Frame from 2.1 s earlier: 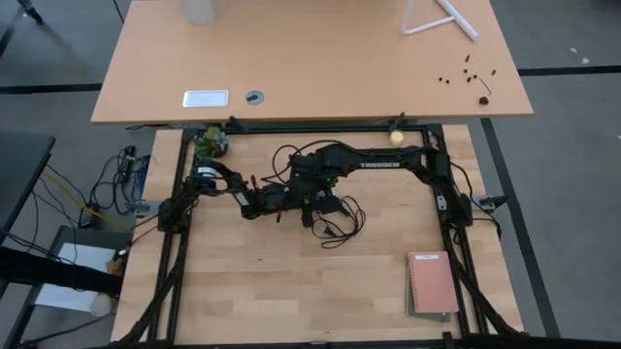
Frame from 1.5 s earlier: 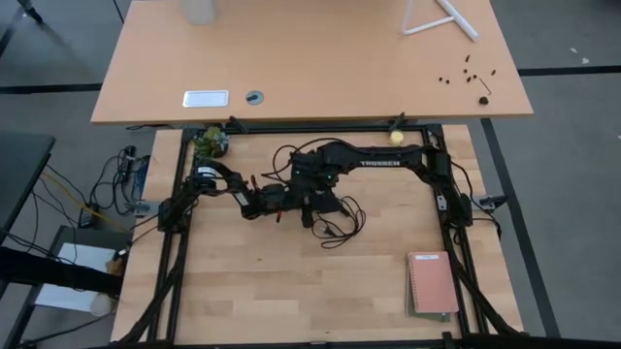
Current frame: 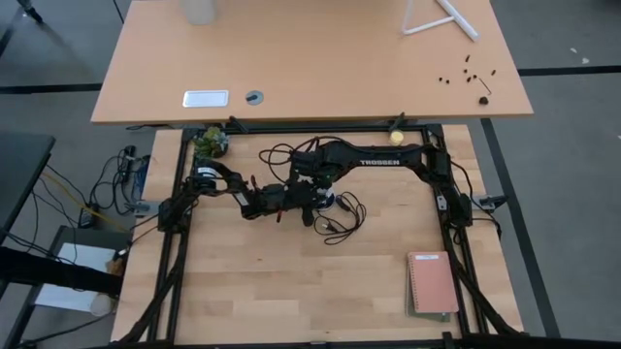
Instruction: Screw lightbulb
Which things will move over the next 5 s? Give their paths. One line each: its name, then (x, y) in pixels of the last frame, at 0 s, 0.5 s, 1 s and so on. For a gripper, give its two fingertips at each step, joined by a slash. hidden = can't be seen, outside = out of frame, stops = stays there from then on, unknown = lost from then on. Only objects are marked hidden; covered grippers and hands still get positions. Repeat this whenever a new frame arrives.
robot's right gripper: (312, 192)/(325, 182) (312, 191)/(324, 174) (318, 194)/(326, 175) (328, 194)/(326, 172) (331, 194)/(326, 172) (328, 196)/(324, 174) (316, 195)/(314, 173) (316, 194)/(315, 178) (322, 193)/(319, 176) (317, 193)/(314, 176) (315, 195)/(312, 179)

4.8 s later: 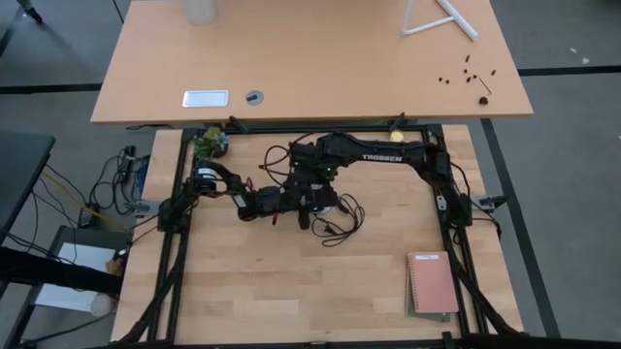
robot's right gripper: (319, 195)/(316, 178) (314, 197)/(310, 180) (313, 198)/(313, 181) (309, 194)/(317, 180) (308, 197)/(317, 183) (305, 196)/(316, 185) (305, 197)/(317, 181) (310, 195)/(316, 174) (324, 195)/(325, 172) (327, 198)/(323, 175) (320, 200)/(316, 178)

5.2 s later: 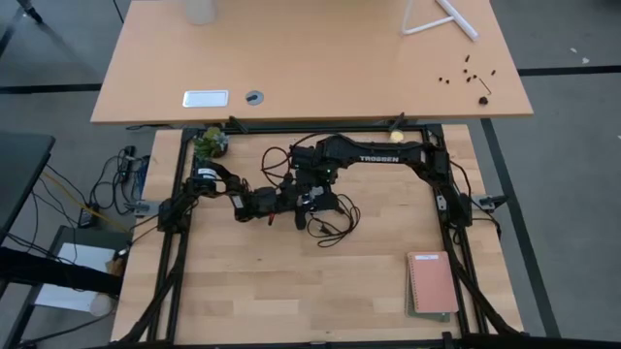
round silver lamp base: (315, 199) (315, 199) (317, 200) (325, 215) (330, 238) (330, 248) (328, 254) stops
black power cord: (334, 220) (334, 220) (334, 221) (341, 235) (346, 257) (345, 269) (343, 278) (342, 283) stops
robot's left gripper: (318, 190)/(322, 200) (318, 190)/(322, 200) (320, 191)/(323, 202) (330, 202)/(332, 214) (339, 226)/(339, 238) (334, 251)/(333, 263) (330, 253)/(330, 266) (330, 253)/(330, 265) (330, 251)/(330, 263) stops
robot's right gripper: (321, 201)/(317, 181) (320, 198)/(317, 184) (328, 199)/(325, 184) (336, 212)/(332, 196) (342, 239)/(338, 221) (335, 260)/(332, 241) (330, 265)/(330, 247) (329, 262)/(331, 244) (326, 265)/(329, 248) (318, 262)/(320, 244) (317, 262)/(319, 245)

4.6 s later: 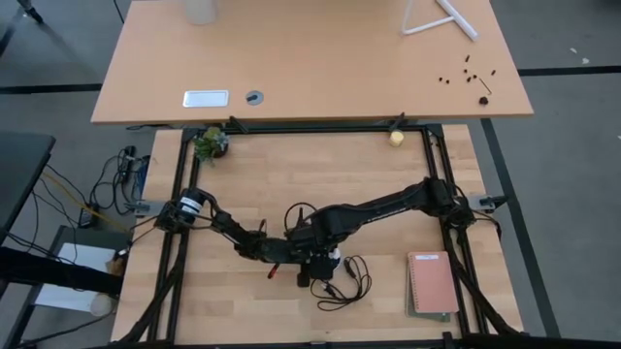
robot's right gripper: (317, 262)/(319, 244) (318, 262)/(320, 244) (314, 256)/(321, 240) (315, 248)/(328, 237) (310, 244)/(324, 229) (308, 244)/(319, 224) (324, 236)/(329, 211) (350, 239)/(353, 216) (362, 243)/(362, 223) (346, 244)/(336, 222) (338, 249)/(327, 228)

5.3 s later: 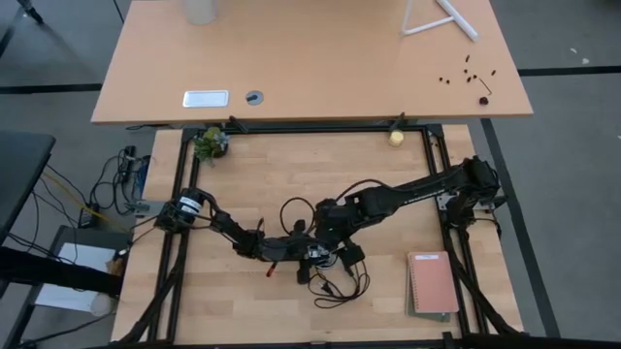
robot's right gripper: (332, 253)/(321, 232) (332, 255)/(321, 235) (328, 253)/(320, 237) (329, 254)/(320, 238) (330, 259)/(320, 244) (329, 260)/(322, 244) (330, 262)/(326, 245) (329, 261)/(327, 244) (321, 258)/(327, 242) (317, 253)/(328, 241) (317, 254)/(329, 239)

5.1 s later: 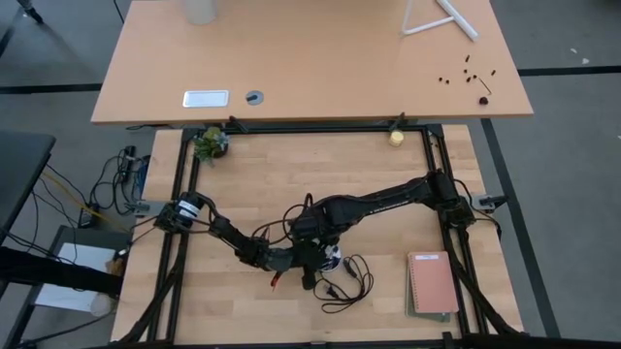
robot's right gripper: (317, 254)/(329, 237) (323, 265)/(328, 244) (320, 263)/(324, 242) (320, 259)/(323, 241) (325, 258)/(327, 239) (327, 262)/(329, 244) (324, 257)/(329, 240) (322, 251)/(333, 238) (320, 259)/(328, 241) (330, 259)/(324, 239) (334, 259)/(317, 246)

